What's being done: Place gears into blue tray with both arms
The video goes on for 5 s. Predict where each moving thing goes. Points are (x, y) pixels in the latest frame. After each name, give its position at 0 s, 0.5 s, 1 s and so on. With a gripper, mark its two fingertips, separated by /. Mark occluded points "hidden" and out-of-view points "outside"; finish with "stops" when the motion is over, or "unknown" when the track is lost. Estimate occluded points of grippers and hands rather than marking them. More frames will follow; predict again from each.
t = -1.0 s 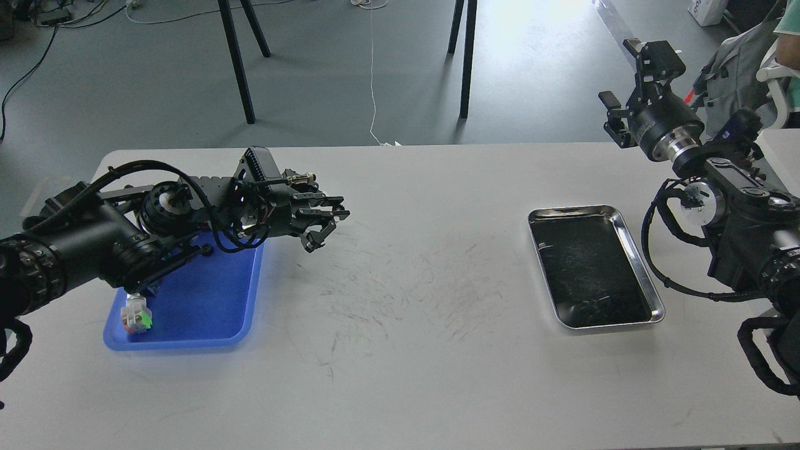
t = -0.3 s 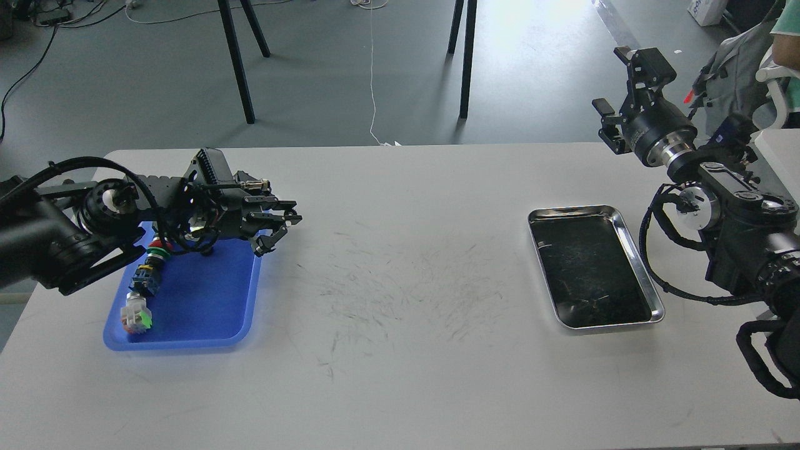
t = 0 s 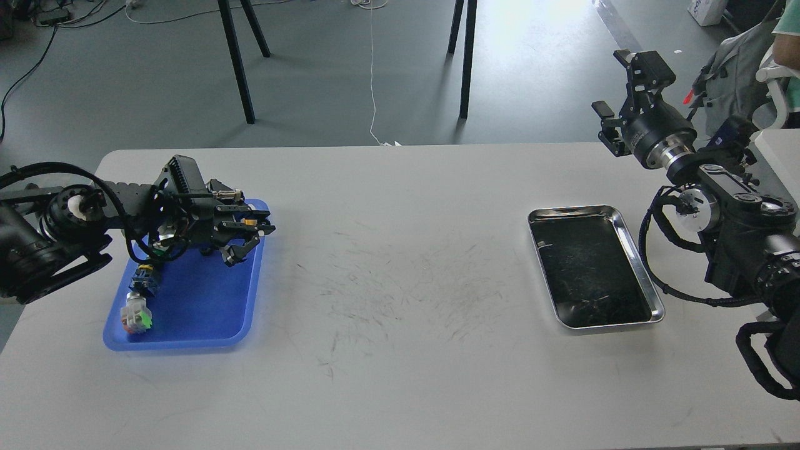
small black gear: (264, 225) (235, 244) (216, 262) (209, 280) (206, 287) (204, 291) (204, 291) (204, 291) (204, 291) hidden hidden
robot's left gripper: (273, 228)/(270, 220) (239, 245)/(236, 236) (223, 268)/(221, 258) (217, 284)/(214, 275) (215, 296)/(211, 278) (208, 295)/(200, 262) (229, 250)/(213, 211) (263, 208)/(237, 175) (312, 177)/(279, 159) (330, 156)/(299, 163) (329, 131)/(311, 157)

